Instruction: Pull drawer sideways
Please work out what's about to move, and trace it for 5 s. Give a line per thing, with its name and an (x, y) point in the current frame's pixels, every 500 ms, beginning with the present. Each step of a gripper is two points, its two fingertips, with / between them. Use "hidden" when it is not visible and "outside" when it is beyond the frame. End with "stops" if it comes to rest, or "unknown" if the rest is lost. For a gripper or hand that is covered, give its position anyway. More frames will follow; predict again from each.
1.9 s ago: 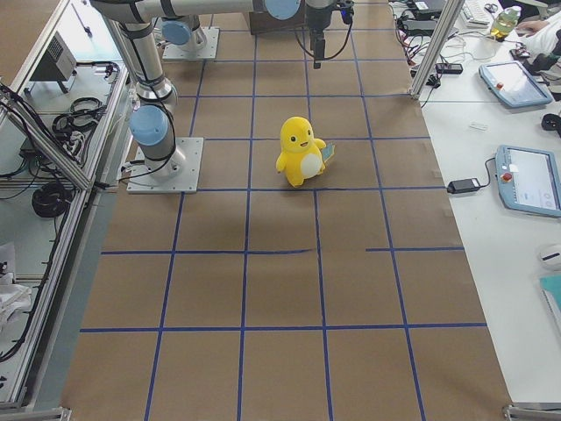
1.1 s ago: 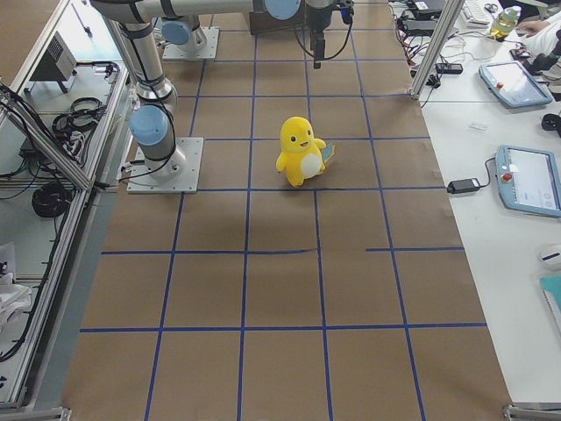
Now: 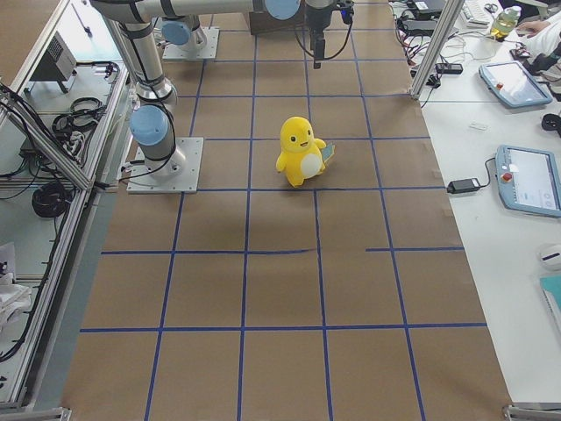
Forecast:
robot's left gripper: outside (297, 1)/(297, 17) (285, 8)/(284, 26) (284, 2)/(281, 22) outside/(287, 14) outside/(289, 12) outside/(289, 10) outside/(288, 8) outside/(290, 5) outside/(291, 5) outside/(291, 1)

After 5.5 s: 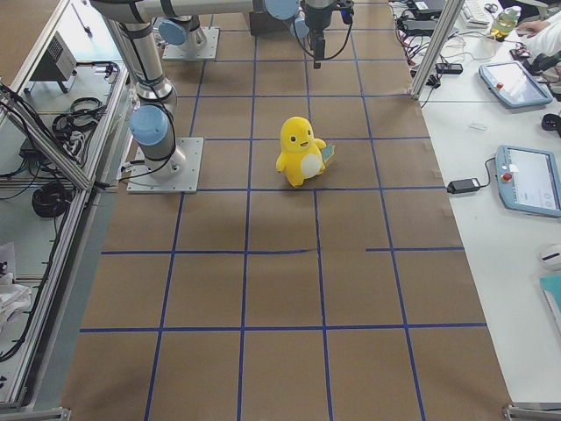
robot's left gripper: outside/(292, 2) outside/(293, 4) (295, 0)/(294, 5) (296, 2)/(295, 6) (297, 3)/(296, 8) (298, 4)/(297, 9) (299, 5)/(298, 10) (299, 6)/(298, 11) (300, 7)/(299, 11) (301, 5)/(299, 15) outside/(298, 17)

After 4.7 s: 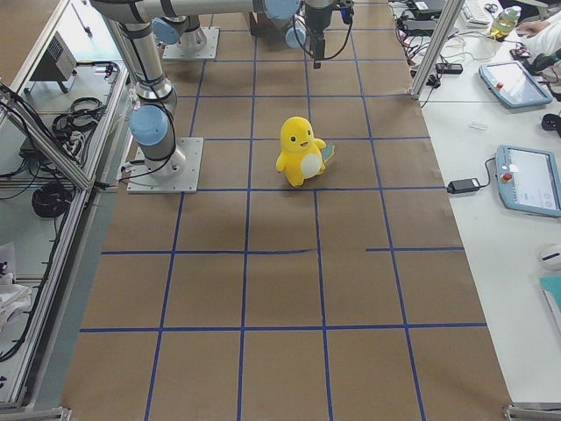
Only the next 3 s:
robot's left gripper: (300, 1)/(297, 18) outside/(298, 13) outside outside outside stops

